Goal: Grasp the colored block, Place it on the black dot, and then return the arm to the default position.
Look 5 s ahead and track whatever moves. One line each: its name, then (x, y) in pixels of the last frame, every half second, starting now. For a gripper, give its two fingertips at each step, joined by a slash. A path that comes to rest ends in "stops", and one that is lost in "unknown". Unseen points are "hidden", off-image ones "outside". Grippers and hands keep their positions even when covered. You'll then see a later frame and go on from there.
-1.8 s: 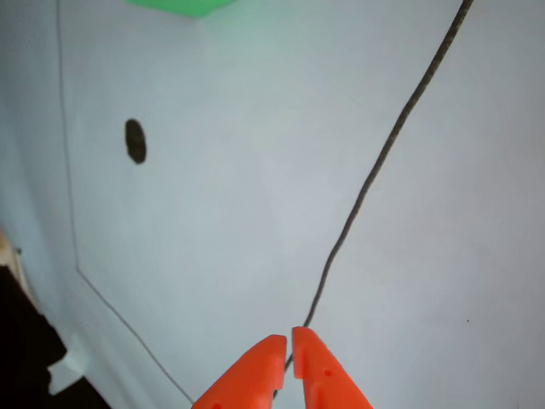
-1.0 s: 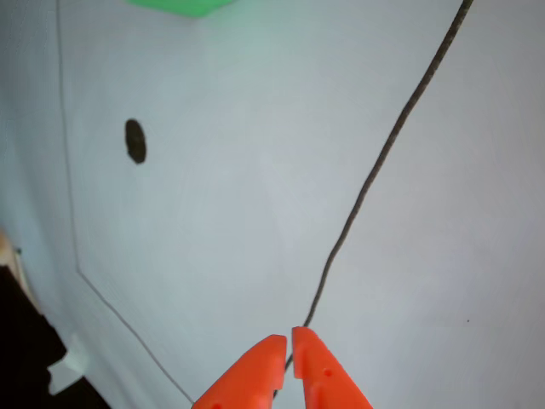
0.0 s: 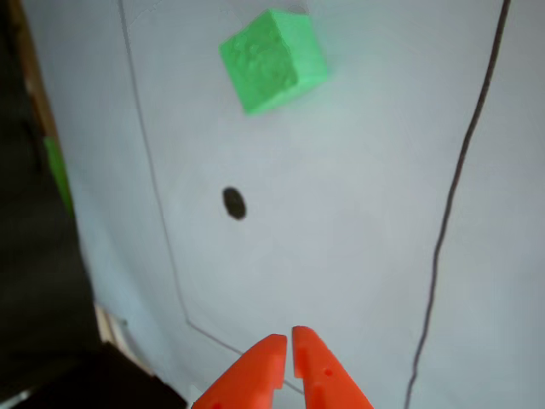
green block: (274, 61) (272, 179) (288, 231) (297, 261) (281, 204) (261, 218) (248, 269) (242, 294) (236, 295) (220, 312) (203, 328)
orange gripper: (279, 336)/(300, 327) (279, 336)/(300, 327) (278, 335)/(300, 328) (276, 335)/(300, 328) (272, 334)/(300, 328) (237, 328)/(300, 328) (199, 326)/(300, 328) (165, 325)/(300, 327) (132, 328)/(300, 327) (95, 336)/(300, 327) (58, 344)/(300, 328)

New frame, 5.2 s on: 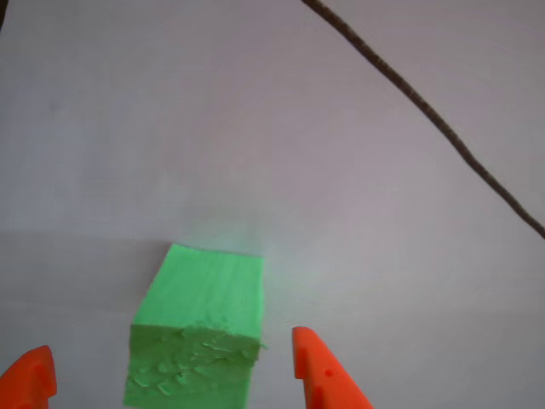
green block: (197, 335) (202, 349) (260, 343) (260, 343) (260, 343) (260, 343) (260, 343) (260, 343) (260, 343) (260, 343) (239, 347)
orange gripper: (43, 347)/(300, 328) (121, 331)/(301, 329) (206, 328)/(307, 330) (207, 327)/(307, 330) (207, 328)/(307, 330) (207, 328)/(307, 330) (208, 325)/(307, 329) (207, 326)/(307, 329) (207, 327)/(307, 330) (207, 328)/(307, 331) (143, 336)/(304, 330)

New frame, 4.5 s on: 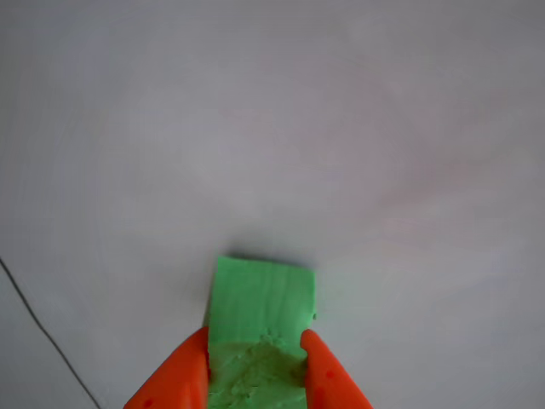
green block: (260, 343) (239, 347) (218, 351) (213, 319) (231, 234) (248, 191) (235, 194) (197, 195) (135, 189) (61, 186) (17, 184)
orange gripper: (207, 328)/(307, 331) (143, 336)/(304, 330) (79, 344)/(301, 329) (64, 344)/(299, 329) (123, 332)/(300, 328) (187, 327)/(299, 329) (253, 332)/(299, 328) (279, 337)/(299, 328) stops

